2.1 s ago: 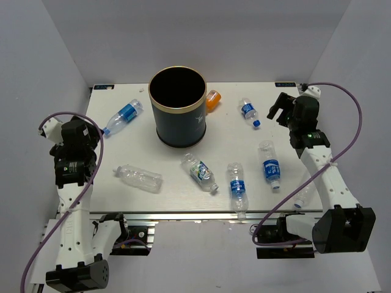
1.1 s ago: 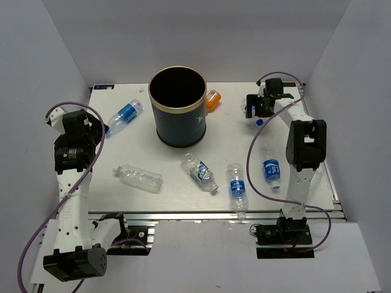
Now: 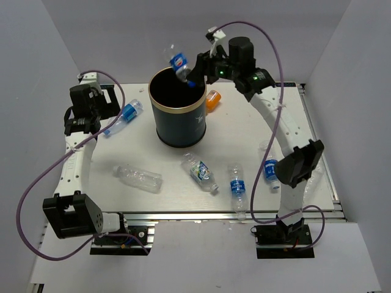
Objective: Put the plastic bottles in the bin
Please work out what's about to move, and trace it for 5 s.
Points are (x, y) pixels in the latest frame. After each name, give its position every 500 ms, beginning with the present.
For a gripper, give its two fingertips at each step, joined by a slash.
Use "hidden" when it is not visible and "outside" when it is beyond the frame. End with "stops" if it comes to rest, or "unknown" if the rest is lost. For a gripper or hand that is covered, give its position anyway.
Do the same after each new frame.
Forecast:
small bottle with blue label and blue cap: (180, 65) (183, 103) hidden hidden hidden hidden hidden hidden hidden hidden hidden
bottle with light blue label and blue cap: (123, 117) (123, 117) (125, 118) (130, 122) (121, 98) (125, 44) (172, 43) (184, 87) (182, 103) stops
slim bottle with blue label and white cap: (238, 189) (238, 189) (238, 189) (238, 189) (238, 189) (238, 189) (238, 189) (238, 189) (236, 179) (226, 101) (196, 57)
robot's left gripper: (96, 109)/(118, 105) (108, 110)/(126, 113) (116, 114)/(131, 117) (121, 127)/(135, 128) (120, 118)/(131, 118) (105, 42)/(120, 41) (178, 51)/(190, 51) (169, 58)/(187, 58) (126, 91)/(147, 83) (115, 157)/(130, 140) (117, 175)/(128, 156)
robot's right gripper: (187, 77)/(196, 71) (183, 84)/(197, 75) (210, 82)/(227, 73) (217, 89)/(235, 83) (223, 98)/(241, 92) (234, 100)/(252, 94) (239, 115)/(257, 112) (240, 155)/(257, 155) (230, 178)/(245, 177) (223, 102)/(232, 101) (183, 50)/(192, 45)

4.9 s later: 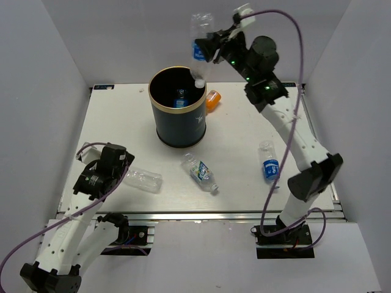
slim bottle with blue label and white cap: (200, 49) (178, 94) (192, 98) stops
clear unlabeled bottle: (139, 178) (139, 178) (139, 178) (144, 167) (148, 161) (146, 147) (139, 103) (159, 76) (172, 99) stops
wide bottle with blue label and white cap: (270, 164) (270, 164) (270, 164) (270, 164) (270, 164) (270, 164) (270, 164) (270, 164) (270, 164) (270, 163) (263, 135)
robot's left gripper: (117, 175)/(128, 156) (120, 181)/(132, 163) (126, 180)/(136, 166) (124, 159)/(129, 152) (127, 161)/(141, 148) (138, 159)/(147, 149) (113, 87)/(126, 76) (149, 57)/(165, 55) (152, 59)/(174, 59) (116, 88)/(138, 79) (115, 129)/(133, 116)
robot's right gripper: (196, 40)/(205, 35) (172, 71)/(188, 60) (229, 84)/(250, 78) (256, 106)/(278, 107) (257, 108)/(278, 109) (255, 109)/(276, 110) (257, 112)/(278, 113) (258, 119)/(279, 121) (263, 134)/(284, 136) (260, 149)/(279, 153) (258, 139)/(270, 141)

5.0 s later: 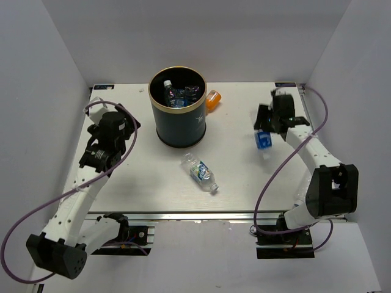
wide bottle with blue label and white cap: (262, 133) (198, 63) (182, 80) (188, 95) (191, 96) stops
bottle with green, blue and white label: (200, 173) (200, 173) (200, 173) (200, 173) (200, 173) (201, 172) (202, 157) (175, 75) (166, 95) stops
robot's left gripper: (114, 131)/(132, 118) (117, 145)/(134, 131) (117, 147)/(133, 133) (116, 148)/(133, 134) (122, 150)/(139, 137) (119, 157)/(134, 142) (114, 160)/(130, 144) (113, 154)/(129, 139) (111, 150)/(128, 135) (112, 144)/(130, 131) (114, 138)/(131, 125)
robot's right gripper: (255, 126)/(267, 128) (190, 44)/(202, 36) (171, 69)/(185, 59) (200, 112)/(215, 99) (198, 169)/(210, 158) (186, 168)/(198, 156) (191, 156)/(200, 146) (161, 60)/(175, 49) (152, 78)/(168, 66) (210, 44)/(228, 46) (209, 69)/(224, 77)

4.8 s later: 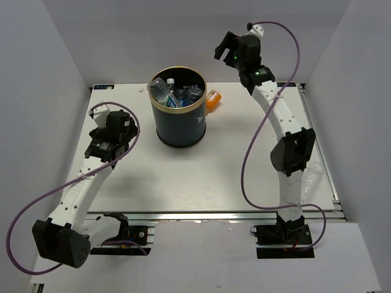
orange bottle: (211, 102) (211, 102) (211, 102) (211, 106) (218, 58) (194, 70) (179, 86) stops
clear unlabeled bottle: (309, 184) (309, 184) (309, 184) (309, 184) (309, 184) (309, 184) hidden (309, 184) (309, 184) (308, 182) (283, 135)
robot's left gripper: (111, 141)/(129, 128) (112, 132)/(129, 118) (95, 137)/(114, 124) (95, 126)/(115, 113) (124, 128)/(140, 115) (115, 131)/(133, 118) (113, 131)/(131, 118) (115, 129)/(133, 117) (119, 127)/(137, 116) (118, 125)/(136, 114) (111, 124)/(130, 112)
robot's right gripper: (217, 50)/(234, 57) (209, 83)/(223, 91) (209, 87)/(223, 95) (209, 102)/(219, 107) (223, 50)/(237, 54) (172, 72)/(184, 64) (175, 78)/(191, 70) (265, 95)/(284, 102) (316, 155)/(330, 172) (307, 172)/(320, 185) (284, 142)/(294, 146)

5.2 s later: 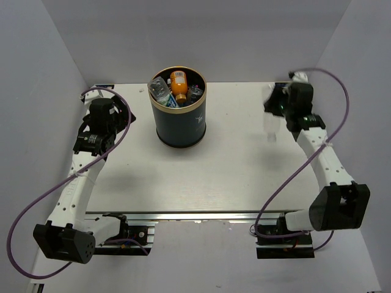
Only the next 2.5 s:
clear unlabeled bottle: (271, 112) (198, 56) (173, 83) (175, 85) stops
robot's right gripper: (265, 104)/(276, 106) (186, 51)/(195, 45) (165, 79)/(173, 75) (166, 83)/(181, 77) (190, 54)/(208, 50) (241, 119)/(261, 121)

